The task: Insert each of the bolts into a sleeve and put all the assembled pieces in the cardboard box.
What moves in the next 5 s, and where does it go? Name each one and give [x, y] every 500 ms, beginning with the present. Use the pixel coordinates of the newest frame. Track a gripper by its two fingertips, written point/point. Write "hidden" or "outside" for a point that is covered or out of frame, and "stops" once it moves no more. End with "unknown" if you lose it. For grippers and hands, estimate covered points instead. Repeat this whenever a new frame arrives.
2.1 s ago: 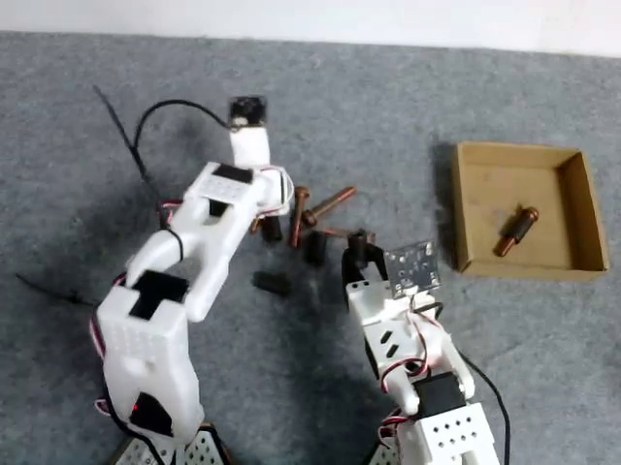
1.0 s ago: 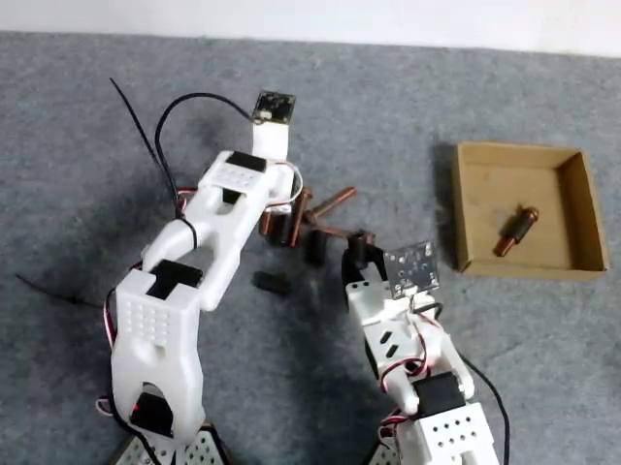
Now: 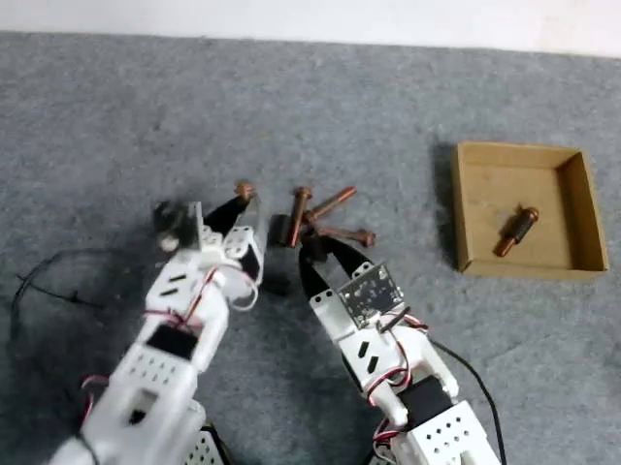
copper bolt: [251, 212] [254, 213] [257, 214] [260, 215] [258, 218] [259, 221] [266, 228] [273, 235] [285, 248] [336, 237] [394, 225]
black sleeve: [313, 246] [309, 250] [304, 254] [299, 258] [296, 259] [293, 260] [293, 256] [292, 253] [294, 252] [334, 232] [391, 219]
left gripper: [242, 197]/[255, 197] [242, 198]/[255, 196] [242, 199]/[256, 195] [242, 200]/[256, 194] [241, 201]/[255, 195] [241, 203]/[255, 197] [247, 212]/[262, 206] [253, 220]/[269, 215] [267, 232]/[284, 225] [239, 226]/[284, 218] [191, 211]/[211, 195]
right gripper: [303, 250]/[322, 239] [298, 253]/[317, 242] [292, 257]/[312, 244] [287, 261]/[307, 247] [284, 262]/[303, 249] [281, 263]/[300, 249] [281, 261]/[300, 246] [280, 259]/[300, 243] [283, 259]/[303, 243] [323, 238]/[344, 227] [380, 219]/[401, 215]

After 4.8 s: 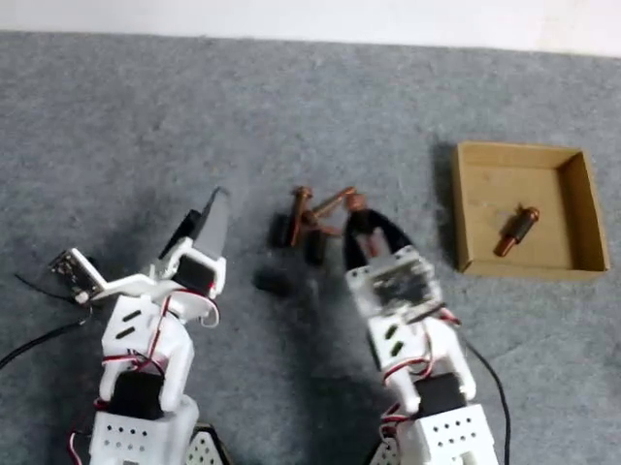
copper bolt: [364, 226] [438, 225] [491, 207] hidden hidden [500, 223] stops
black sleeve: [361, 219] [437, 220] [492, 201] hidden hidden [502, 213] stops
black sleeve: [315, 247] [315, 247] [315, 247] [315, 247] [315, 247] [315, 247] hidden hidden hidden [303, 256] [304, 257]
copper bolt: [344, 234] [344, 234] [344, 234] [344, 234] [344, 234] hidden hidden hidden hidden hidden [337, 214]
left gripper: [195, 211]/[220, 189] [185, 211]/[198, 205] [182, 215]/[190, 216] stops
right gripper: [349, 219]/[371, 212] [426, 218]/[448, 218] [482, 199]/[503, 203] [496, 199]/[517, 204] [474, 207]/[510, 211] [356, 233]/[392, 225] [298, 247]/[329, 237] [299, 247]/[328, 241] [303, 243]/[329, 240] [306, 235]/[330, 232] [338, 222]/[368, 218]

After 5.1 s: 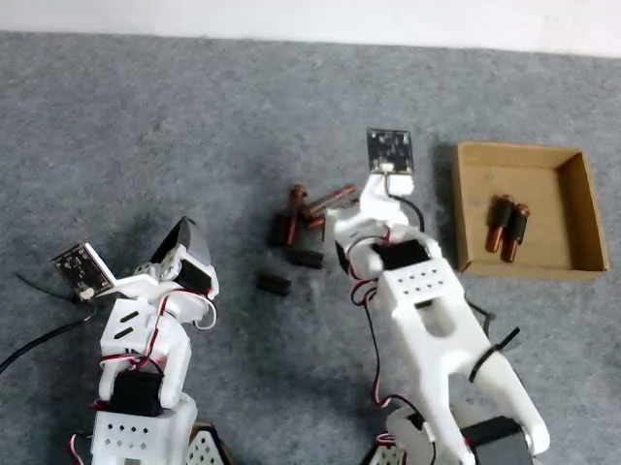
black sleeve: [305, 258] [305, 258] [298, 257] [292, 256] [288, 256] hidden hidden hidden hidden hidden [341, 262]
left gripper: [182, 218]/[191, 219] [182, 218]/[191, 219] [182, 218]/[191, 219] [182, 218]/[191, 219] [182, 218]/[191, 219] [182, 218]/[191, 219] [182, 218]/[191, 219] [182, 218]/[191, 219] [182, 218]/[191, 219] [177, 217]/[185, 218] [200, 215]/[217, 213]
right gripper: [345, 219]/[377, 215] [301, 244]/[327, 230] [297, 250]/[322, 234] [294, 256]/[317, 239] [292, 261]/[313, 242] [290, 263]/[309, 244] [289, 265]/[305, 247] [290, 265]/[303, 248] [295, 261]/[308, 246] [310, 257]/[326, 246] [331, 262]/[349, 254]

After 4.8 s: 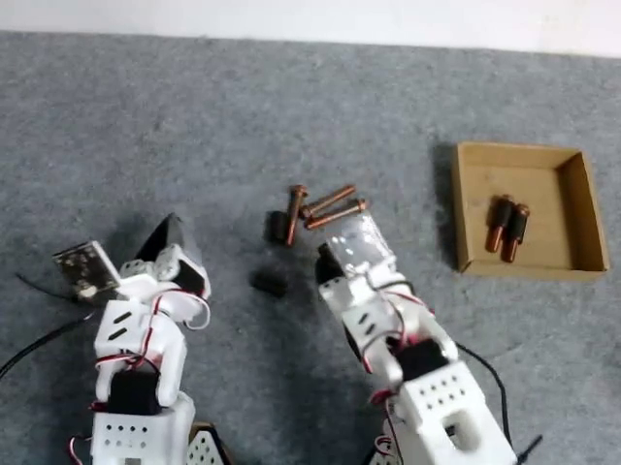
copper bolt: [294, 214] [294, 214] [294, 214] [294, 214] [294, 214] [294, 214] [295, 214] [287, 219] [273, 212] [269, 202] [295, 219]
black sleeve: [329, 257] [353, 267] [356, 264] [361, 263] [361, 263] [361, 263] [361, 263] [361, 263] [350, 263] [335, 263] [330, 265]
left gripper: [170, 215]/[178, 216] [243, 211]/[273, 206] [293, 196]/[333, 192] [280, 207]/[310, 209] [281, 208]/[309, 210] [283, 208]/[307, 210] [289, 207]/[304, 209] [282, 207]/[295, 209] [268, 197]/[281, 197] [261, 188]/[276, 184] [280, 204]/[298, 202]
right gripper: [320, 258]/[338, 249] [343, 265]/[361, 258] [344, 262]/[363, 255] [349, 260]/[370, 254] [349, 260]/[370, 254] [349, 260]/[370, 254] [349, 260]/[370, 254] [349, 260]/[370, 254] [337, 260]/[358, 253] [321, 261]/[341, 251] [317, 263]/[337, 253]

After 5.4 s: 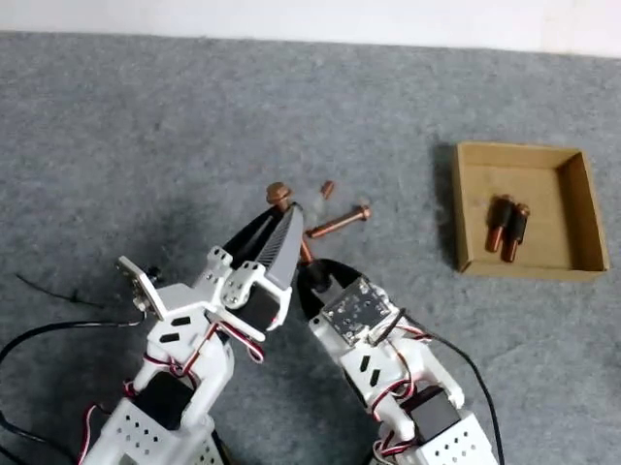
copper bolt: [293, 222] [287, 220] [287, 222] [284, 222] [281, 223] [281, 225] [281, 227] [285, 233] [292, 242] [299, 251] [309, 267]
black sleeve: [315, 275] [313, 270] [311, 267] [305, 272] [299, 276] [301, 276] [304, 275] [306, 274] [309, 271] stops
left gripper: [277, 206]/[296, 203] [272, 204]/[289, 201] [273, 206]/[290, 203] [270, 207]/[287, 204] [267, 208]/[284, 205] [266, 212]/[283, 208] [265, 216]/[283, 211] [269, 222]/[287, 217] [276, 229]/[295, 225] [283, 238]/[302, 234] [289, 249]/[325, 250]
right gripper: [302, 272]/[322, 261] [298, 267]/[319, 255] [296, 264]/[317, 252] [291, 269]/[311, 256] [287, 274]/[307, 260] [289, 274]/[309, 260] [291, 273]/[311, 260] [293, 271]/[313, 258] [295, 268]/[315, 256] stops

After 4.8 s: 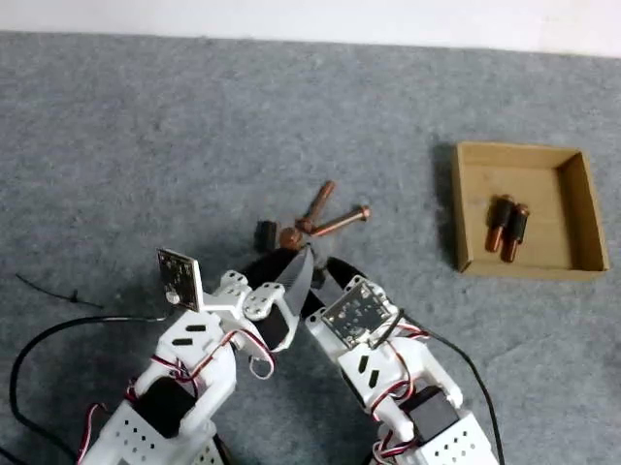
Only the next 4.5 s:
copper bolt: [307, 264] [312, 270] [341, 259] [449, 240] [505, 193] [505, 195] hidden [471, 205] stops
black sleeve: [310, 270] [310, 267] [339, 257] [448, 239] [504, 189] [506, 187] hidden [471, 199] stops
left gripper: [289, 249]/[309, 245] [289, 250]/[343, 256] [248, 226]/[301, 221] [223, 217]/[238, 213] [215, 221]/[223, 222] [215, 221]/[223, 222] [161, 214]/[170, 213] [135, 210]/[145, 212] [130, 209]/[140, 212] [130, 209]/[140, 212]
right gripper: [296, 265]/[316, 254] [296, 265]/[316, 254] [325, 251]/[346, 240] [436, 229]/[459, 230] [493, 185]/[515, 189] [498, 187]/[517, 191] [469, 196]/[507, 199] [340, 209]/[371, 199] [264, 273]/[286, 252] [254, 292]/[272, 271]

